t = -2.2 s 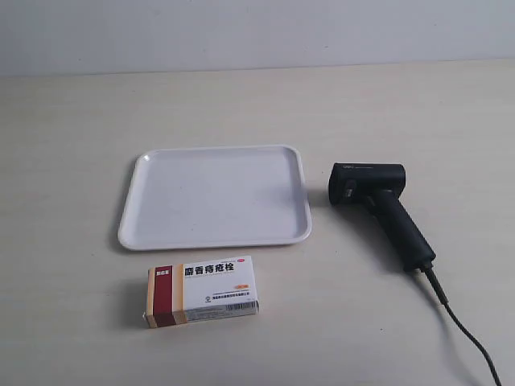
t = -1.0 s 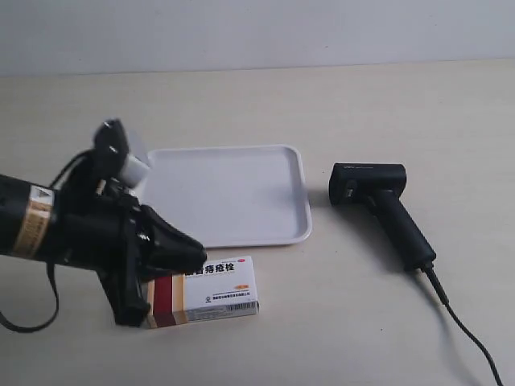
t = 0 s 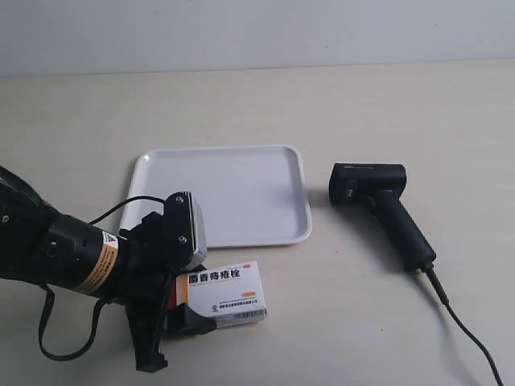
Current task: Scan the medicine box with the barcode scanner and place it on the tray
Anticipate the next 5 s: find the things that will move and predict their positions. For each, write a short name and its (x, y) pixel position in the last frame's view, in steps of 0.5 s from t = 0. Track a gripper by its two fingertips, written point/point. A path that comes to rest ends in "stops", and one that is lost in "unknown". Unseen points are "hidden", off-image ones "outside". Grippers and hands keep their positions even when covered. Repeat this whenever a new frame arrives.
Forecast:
white and red medicine box: (209, 298) (208, 264) (207, 231) (204, 217) (199, 216) (191, 209) (185, 206) (180, 203) (182, 198) (188, 191) (190, 191)
black barcode scanner: (383, 211) (383, 211) (383, 211) (393, 203) (409, 189) (408, 175) (399, 156) (408, 133) (404, 140) (382, 169) (376, 181)
robot's left gripper: (210, 280)/(215, 329) (224, 206)/(224, 255) (213, 202)/(214, 247) (205, 205)/(207, 248) (203, 206)/(206, 248) (195, 198)/(201, 239) (188, 188)/(194, 226) (177, 189)/(182, 225) (182, 170)/(196, 201) (183, 177)/(203, 202) (175, 178)/(210, 219)
robot's right gripper: outside outside (353, 200)/(421, 185) (366, 201)/(405, 182) (384, 186)/(421, 158) (382, 177)/(420, 149) (365, 167)/(400, 140) (399, 134)/(436, 100) (367, 158)/(405, 137) (352, 177)/(391, 166) (345, 168)/(406, 156)

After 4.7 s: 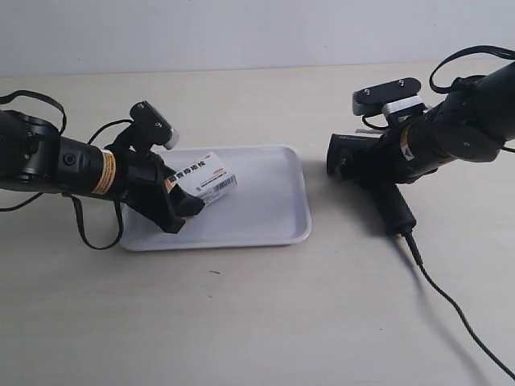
robot's left gripper: (182, 184)/(203, 209) (168, 146)/(206, 189) (126, 130)/(127, 131) (29, 242)/(30, 243) outside outside outside outside stops
robot's right gripper: (352, 177)/(391, 168) (375, 125)/(443, 113) (476, 47)/(477, 47) (460, 165)/(461, 165) (460, 164)/(460, 164) (460, 164)/(460, 164) (460, 164)/(460, 164) (460, 164)/(460, 164) (460, 164)/(460, 164) (460, 164)/(460, 164) (473, 174)/(474, 174)

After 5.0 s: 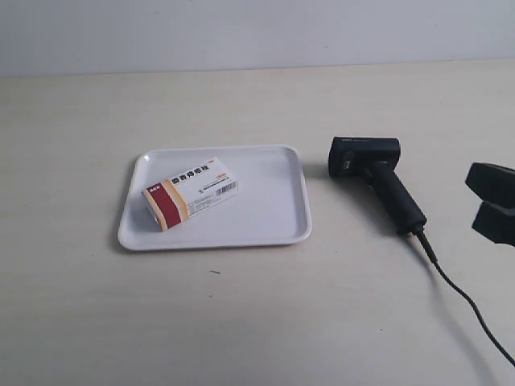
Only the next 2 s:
robot's right gripper: (473, 174)/(474, 174) outside outside outside outside

